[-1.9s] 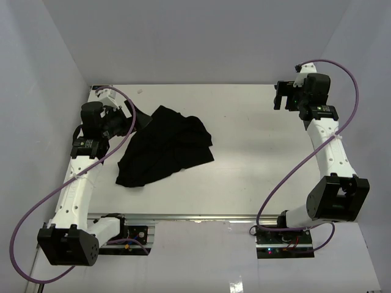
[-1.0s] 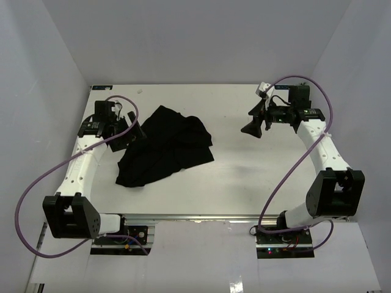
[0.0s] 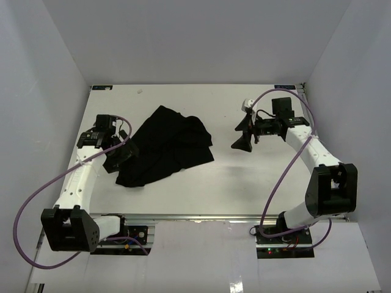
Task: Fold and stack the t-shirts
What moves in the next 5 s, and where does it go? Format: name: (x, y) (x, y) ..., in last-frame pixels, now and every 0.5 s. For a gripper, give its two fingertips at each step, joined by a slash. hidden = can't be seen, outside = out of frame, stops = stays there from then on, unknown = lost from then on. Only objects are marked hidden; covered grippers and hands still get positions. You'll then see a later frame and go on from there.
robot's left gripper: (120, 168)/(137, 156) (121, 174)/(133, 159) (124, 182)/(134, 168) (121, 180)/(129, 169) (124, 179)/(131, 171) (126, 181)/(130, 176) (127, 171)/(128, 170) (121, 141)/(121, 141) (113, 120)/(113, 120) (110, 114)/(110, 113) (109, 116)/(110, 116)
robot's right gripper: (231, 146)/(235, 130) (225, 149)/(228, 133) (224, 148)/(227, 133) (224, 147)/(228, 132) (224, 146)/(228, 132) (225, 147)/(228, 132) (225, 147)/(229, 132) (223, 144)/(228, 130) (211, 130)/(217, 122) (207, 127)/(212, 120) (196, 124)/(205, 116)

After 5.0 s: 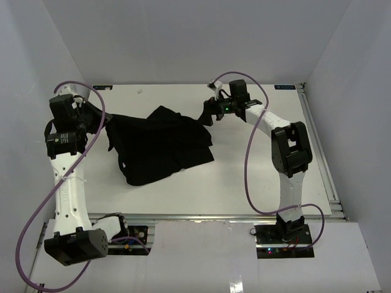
black t-shirt: (159, 144) (153, 140) (151, 142) (151, 143) (151, 144) (151, 145) (151, 146) (151, 146) (159, 142) (171, 130) (184, 110)
robot's left gripper: (110, 115)/(110, 115) (98, 96)/(98, 96) (97, 96)/(97, 96) (97, 98)/(97, 98) (98, 100)/(98, 100) (98, 101)/(98, 101) (98, 102)/(99, 101) (99, 102)/(99, 102) (103, 102)/(103, 102) (102, 91)/(102, 91) (103, 74)/(104, 74)
robot's right gripper: (197, 122)/(206, 114) (201, 134)/(208, 124) (199, 131)/(206, 122) (192, 134)/(199, 128) (192, 139)/(198, 133) (193, 143)/(197, 138) (196, 144)/(197, 142) (201, 138)/(201, 138) (221, 112)/(221, 112) (254, 78)/(254, 78) (290, 53)/(290, 53)

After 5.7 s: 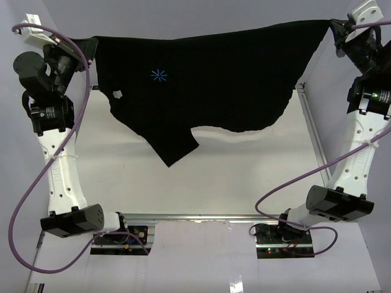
black t-shirt: (203, 83) (204, 81) (197, 113) (201, 134) (202, 128) (201, 140) (200, 152) (200, 161) (199, 167) (200, 159) (201, 152)
robot's left gripper: (95, 38)/(95, 38) (78, 13)/(78, 12) (100, 42)/(100, 42) (133, 83)/(133, 83) (130, 79)/(131, 79) (98, 51)/(98, 51) (71, 67)/(71, 67) (103, 77)/(103, 77) (132, 106)/(133, 106) (137, 101)/(137, 101) (138, 97)/(139, 97)
robot's right gripper: (331, 19)/(331, 19) outside (314, 49)/(314, 49) (272, 86)/(272, 86) (278, 72)/(278, 72) (314, 44)/(315, 44) (343, 55)/(343, 54) (298, 82)/(298, 81) (267, 107)/(267, 107) (270, 97)/(270, 97) (272, 94)/(272, 93)

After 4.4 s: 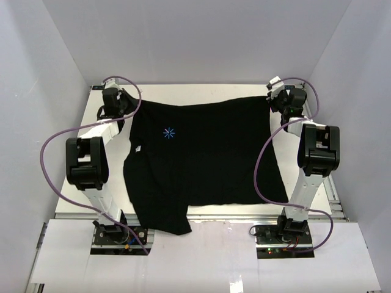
black t-shirt: (200, 159) (201, 152) (202, 148) (202, 149) (202, 149) (201, 152) (201, 155) (200, 158) (200, 160) stops
robot's left gripper: (137, 101)/(137, 101) (139, 98)/(139, 97) (139, 95)/(139, 95) (139, 101)/(139, 101) (138, 99)/(138, 99) (137, 104)/(137, 104) (137, 111)/(138, 111) (137, 119)/(138, 119) (137, 122)/(137, 122) (136, 129)/(136, 129) (137, 134)/(137, 134)
robot's right gripper: (269, 97)/(269, 97) (272, 94)/(272, 94) (272, 91)/(272, 90) (273, 92)/(273, 92) (271, 93)/(271, 93) (273, 98)/(273, 98) (272, 107)/(272, 107) (272, 114)/(272, 114) (275, 115)/(275, 114) (274, 123)/(274, 123) (274, 126)/(274, 126)

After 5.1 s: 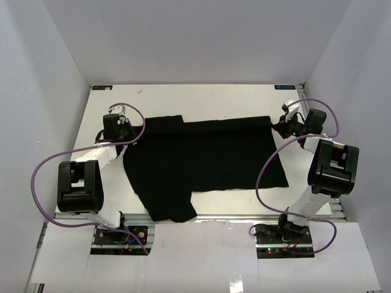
robot's left gripper: (136, 134)/(137, 134) (137, 140)/(137, 140) (138, 143)/(138, 143) (137, 141)/(137, 141) (137, 149)/(137, 149) (137, 151)/(138, 151) (128, 157)/(145, 151) (138, 124)/(152, 117) (146, 124)/(157, 119) (142, 127)/(154, 122) (144, 128)/(152, 125)
robot's right gripper: (274, 126)/(274, 126) (274, 128)/(274, 127) (273, 134)/(274, 133) (274, 136)/(275, 135) (275, 136)/(276, 136) (274, 139)/(275, 138) (275, 143)/(282, 137) (262, 129)/(268, 123) (253, 131)/(258, 126) stops

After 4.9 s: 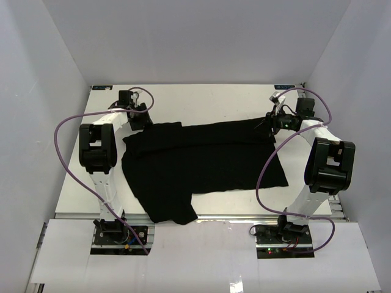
robot's left gripper: (144, 128)/(153, 124) (149, 128)/(149, 127) (149, 120)/(149, 120) (153, 130)/(153, 130) (159, 148)/(159, 148) (163, 167)/(163, 167) (164, 176)/(165, 176) (154, 174)/(166, 168) (158, 159)/(168, 154) (160, 160)/(172, 158) (167, 161)/(172, 160)
robot's right gripper: (253, 130)/(258, 125) (254, 130)/(259, 125) (254, 130)/(259, 125) (254, 130)/(259, 125) (251, 130)/(256, 125) (243, 133)/(247, 127) (228, 142)/(231, 133) (226, 141)/(228, 132) (231, 139)/(234, 131) (236, 138)/(239, 130) (237, 138)/(241, 131)

